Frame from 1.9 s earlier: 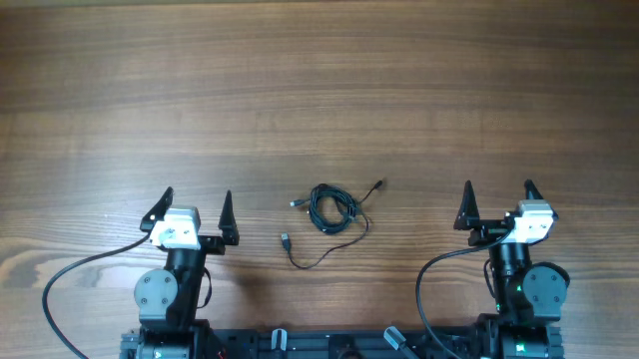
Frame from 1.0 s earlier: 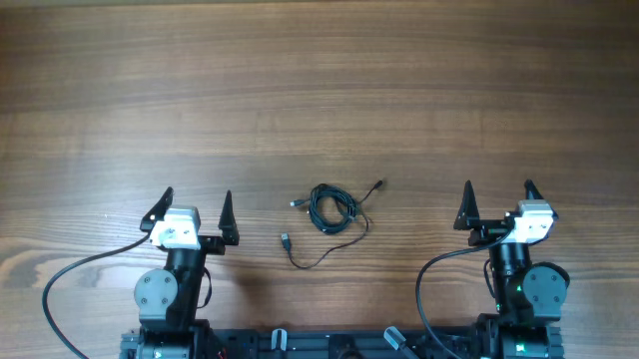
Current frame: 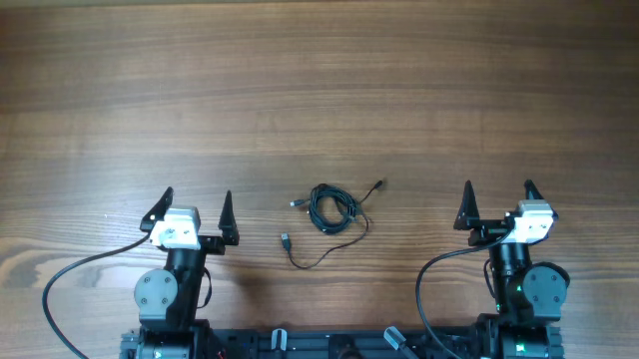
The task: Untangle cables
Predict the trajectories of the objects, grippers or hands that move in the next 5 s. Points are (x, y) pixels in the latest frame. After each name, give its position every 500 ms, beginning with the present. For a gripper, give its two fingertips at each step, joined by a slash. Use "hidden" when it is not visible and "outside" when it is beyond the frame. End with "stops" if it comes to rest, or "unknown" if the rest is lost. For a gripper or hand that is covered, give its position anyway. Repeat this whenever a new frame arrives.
robot's left gripper: (173, 188)/(227, 193) (173, 184)/(229, 190) (179, 176)/(237, 190) (187, 152)/(243, 170) (234, 151)/(282, 167) (267, 159)/(309, 173) (274, 163)/(314, 176) (297, 162)/(335, 180) (299, 183)/(326, 194) (305, 191)/(324, 199) (313, 197)/(321, 200)

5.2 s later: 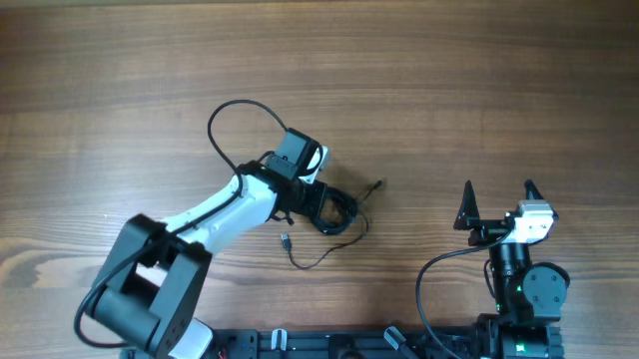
tangled black cable bundle: (332, 214) (325, 210) (312, 199) (331, 205) (322, 214) (316, 218) (316, 218) (316, 218) (314, 197) (306, 170) (304, 170)
robot's left gripper: (311, 199)/(322, 202) (314, 204)/(314, 205) (292, 195)/(292, 195) (310, 203)/(310, 203) (306, 203)/(307, 203) (275, 183)/(320, 196) (289, 227)/(329, 202) (295, 227)/(316, 209) (300, 213)/(301, 213) (281, 158)/(282, 158) (276, 165)/(277, 165)
robot's right gripper: (468, 183)/(524, 182) (468, 183)/(525, 182) (468, 183)/(525, 182) (468, 183)/(525, 182) (468, 183)/(525, 182) (468, 183)/(525, 182) (465, 180)/(499, 185) (437, 192)/(454, 195) (430, 190)/(458, 202) (399, 207)/(421, 202) (351, 212)/(373, 180)

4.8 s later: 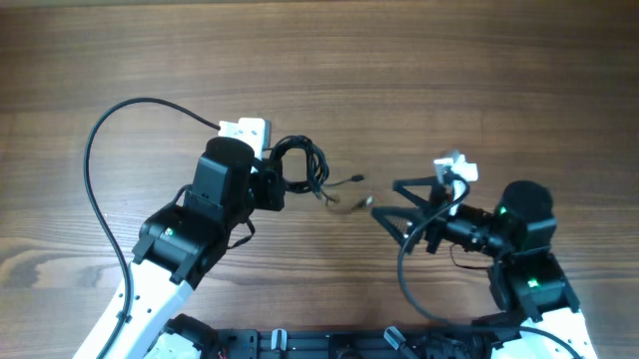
tangled black cable bundle: (305, 170) (302, 170) (302, 173) (308, 176) (323, 188) (323, 193) (290, 170) (285, 164) (286, 162) (287, 158) (287, 153)
robot's left gripper: (277, 163)/(277, 164) (276, 165)/(277, 165) (276, 166)/(276, 166) (282, 168)/(282, 169) (307, 183)/(307, 183) (330, 201)/(330, 201) (273, 165)/(274, 165) (272, 156)/(272, 156) (271, 162)/(271, 162) (268, 152)/(268, 152) (267, 147)/(267, 147)
robot's right gripper: (372, 211)/(392, 185) (315, 219)/(340, 191) (313, 207)/(313, 206) (310, 205)/(311, 205) (324, 186)/(324, 186) (323, 178)/(327, 178) (316, 201)/(341, 188) (315, 220)/(346, 197) (310, 195)/(321, 185) (306, 197)/(328, 179) (302, 184)/(325, 166)

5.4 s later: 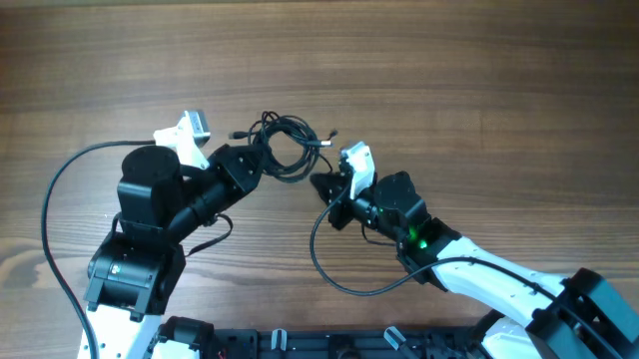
tangled black cable bundle: (287, 149) (288, 161) (308, 177) (319, 183) (327, 187) (314, 176) (301, 166) (300, 164) (306, 167) (301, 165) (293, 165)
robot's left gripper: (266, 148)/(266, 148) (268, 154)/(268, 154) (292, 171)/(293, 171) (311, 183)/(311, 183) (311, 184)/(312, 184) (295, 172)/(295, 171) (278, 162)/(278, 162) (277, 155)/(278, 155) (306, 168)/(306, 168) (272, 150)/(272, 150) (256, 160)/(256, 160)
robot's right gripper: (311, 179)/(311, 179) (295, 226)/(295, 226) (314, 172)/(314, 171) (323, 136)/(323, 135) (347, 111)/(347, 111) (332, 124)/(333, 123) (317, 144)/(318, 144) (309, 165)/(309, 164) (307, 171)/(313, 165) (305, 176)/(334, 151) (288, 210)/(315, 179)

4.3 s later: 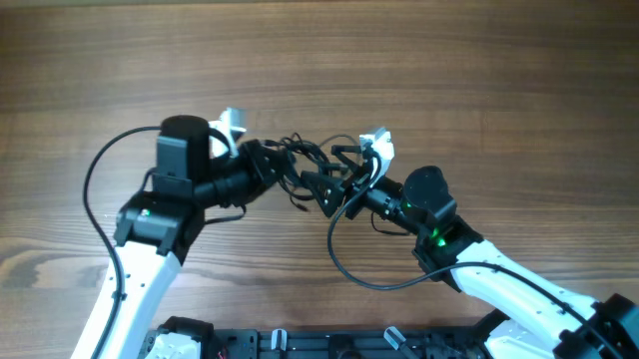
tangled black cable bundle: (304, 166) (296, 165) (289, 165) (286, 163) (275, 156) (269, 155) (268, 167) (282, 176) (290, 180) (296, 176) (304, 182)
robot's left gripper: (292, 160)/(292, 159) (258, 155)/(258, 154) (261, 162)/(261, 162) (274, 158)/(274, 157) (253, 150)/(253, 150) (246, 148)/(246, 147) (246, 163)/(247, 163) (270, 172)/(270, 171) (278, 176)/(278, 176) (278, 175)/(278, 175) (305, 174)/(305, 174)
robot's right gripper: (302, 175)/(331, 150) (302, 190)/(330, 167) (278, 221)/(306, 189) (306, 202)/(306, 202) (333, 217)/(334, 217) (345, 210)/(384, 210) (319, 183)/(343, 193) (308, 174)/(318, 185) (314, 173)/(316, 176) (310, 163)/(311, 163) (305, 183)/(307, 182)

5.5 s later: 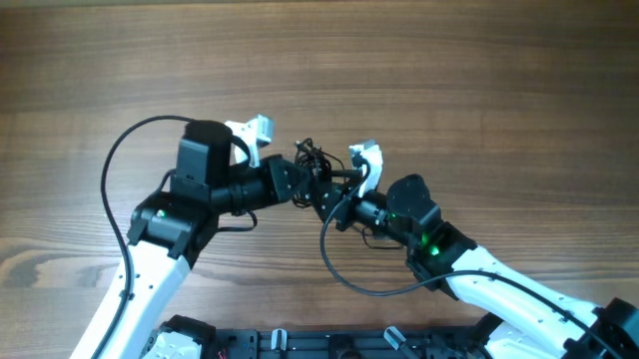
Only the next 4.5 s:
tangled black cable bundle: (313, 177) (292, 169) (288, 167) (289, 167) (291, 171) (290, 174) (291, 177) (294, 177) (301, 171) (305, 169)
robot's left gripper: (309, 173)/(309, 173) (279, 154)/(279, 154) (280, 154)/(280, 154) (280, 154)/(280, 154) (283, 159)/(283, 159) (283, 159)/(283, 159) (283, 165)/(283, 164) (282, 165)/(283, 165) (309, 156)/(309, 156) (305, 154)/(306, 154)
robot's right gripper: (301, 185)/(318, 175) (328, 179)/(357, 187) (321, 159)/(327, 181) (315, 170)/(316, 186) (317, 160)/(320, 185) (312, 175)/(311, 185) (322, 167)/(322, 167) (309, 158)/(309, 158) (300, 180)/(301, 180) (302, 179)/(313, 174)

